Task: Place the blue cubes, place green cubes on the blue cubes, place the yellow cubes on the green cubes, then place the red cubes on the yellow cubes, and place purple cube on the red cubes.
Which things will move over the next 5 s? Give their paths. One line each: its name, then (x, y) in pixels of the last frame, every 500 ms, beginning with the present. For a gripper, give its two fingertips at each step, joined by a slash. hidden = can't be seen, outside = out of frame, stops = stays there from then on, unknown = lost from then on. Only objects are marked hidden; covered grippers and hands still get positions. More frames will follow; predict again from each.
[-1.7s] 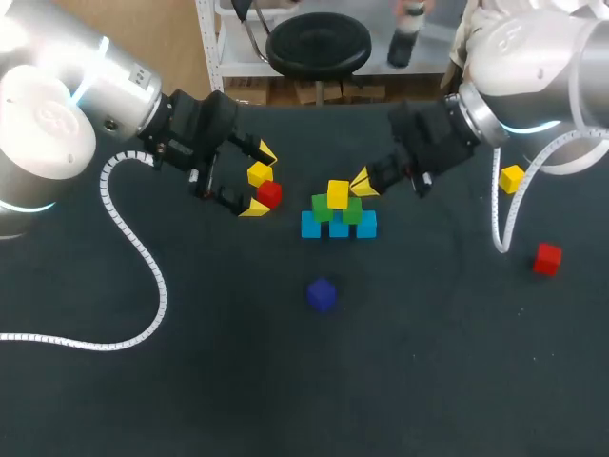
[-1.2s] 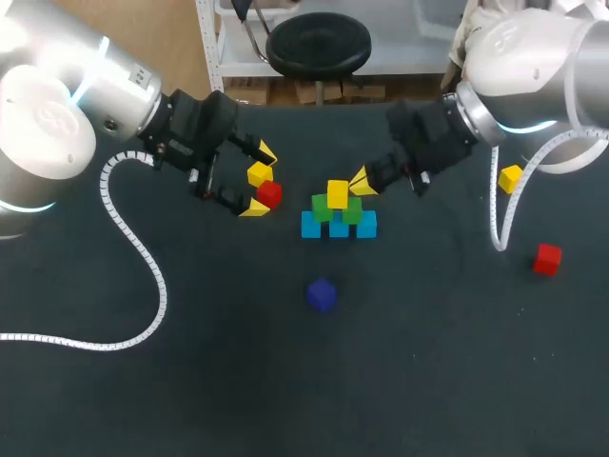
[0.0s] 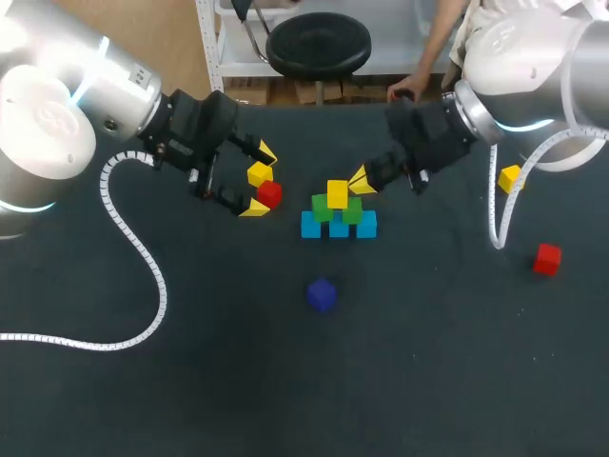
robot's right gripper: (353, 188)/(353, 188) (353, 188)/(353, 187) (352, 187)/(352, 186) (352, 186)/(352, 186) (353, 189)/(353, 189) (352, 189)/(352, 188) (351, 187)/(351, 187) (366, 180)/(366, 180) (404, 186)/(404, 171) (433, 201)/(435, 159) (465, 197)/(468, 155)

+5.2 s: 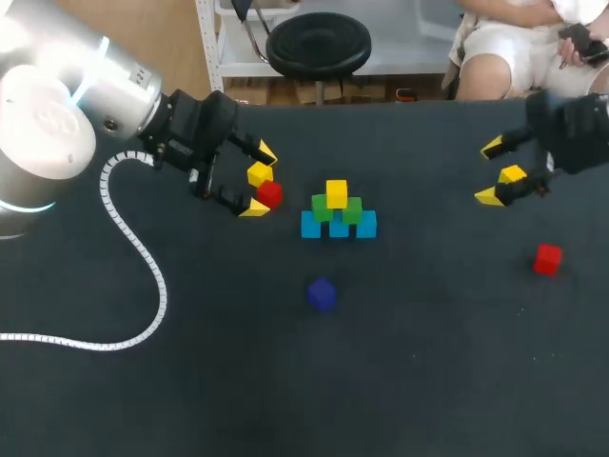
yellow cube: (512, 179) (512, 179) (512, 179) (512, 179) (512, 179) (512, 179) (511, 179) (508, 179) (505, 179) (497, 179) (489, 180)
robot's right gripper: (481, 197)/(487, 156) (516, 198)/(536, 161) (518, 199)/(539, 160) (523, 189)/(546, 153) (521, 185)/(550, 158) (514, 200)/(546, 173) (508, 196)/(536, 171) (505, 193)/(529, 171) (508, 187)/(516, 179) (499, 182)/(501, 169) (496, 190)/(494, 175)

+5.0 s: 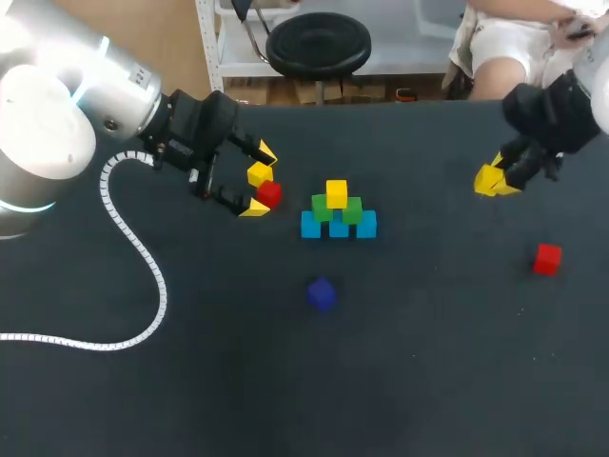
yellow cube: (489, 180) (485, 183) (481, 185) (469, 190) (425, 202) (406, 193) (384, 190) (381, 190) (375, 189) (368, 190) (361, 190)
robot's right gripper: (496, 190)/(494, 175) (494, 187)/(490, 172) (495, 187)/(491, 172) (477, 201)/(470, 186) (438, 207)/(429, 194) (417, 199)/(411, 185) (396, 196)/(389, 182) (391, 196)/(385, 183) (386, 195)/(380, 182) (377, 192)/(371, 178) (370, 196)/(365, 183)

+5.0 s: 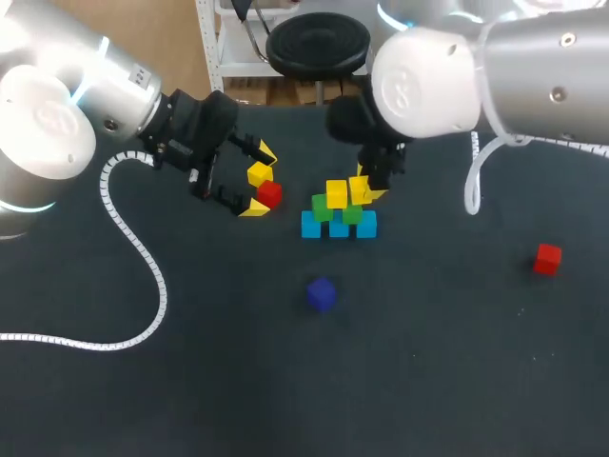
robot's right gripper: (370, 196)/(365, 183) (370, 194)/(364, 181) (367, 195)/(361, 182) (366, 195)/(361, 182) (364, 195)/(359, 182) (365, 195)/(360, 183) (364, 193)/(360, 180) (364, 196)/(359, 184) (364, 201)/(358, 184) (370, 208)/(356, 172) (379, 193)/(375, 182)

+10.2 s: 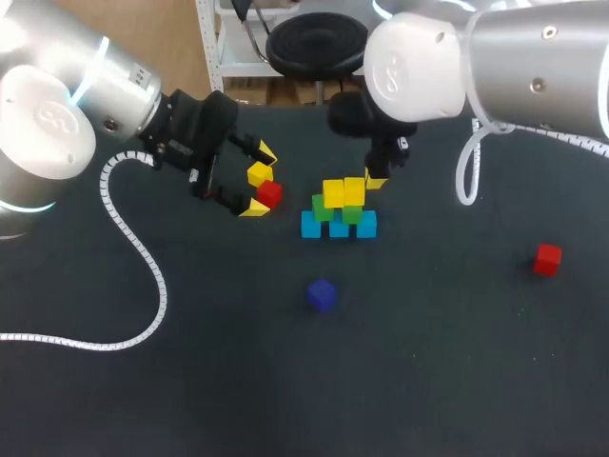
robot's right gripper: (373, 186)/(373, 186) (374, 185)/(374, 185) (373, 184)/(373, 184) (372, 184)/(372, 184) (372, 185)/(371, 184) (399, 168)/(398, 168) (421, 177)/(411, 158) (443, 187)/(427, 147) (460, 185)/(439, 141) (456, 186)/(435, 141) (471, 189)/(459, 148)

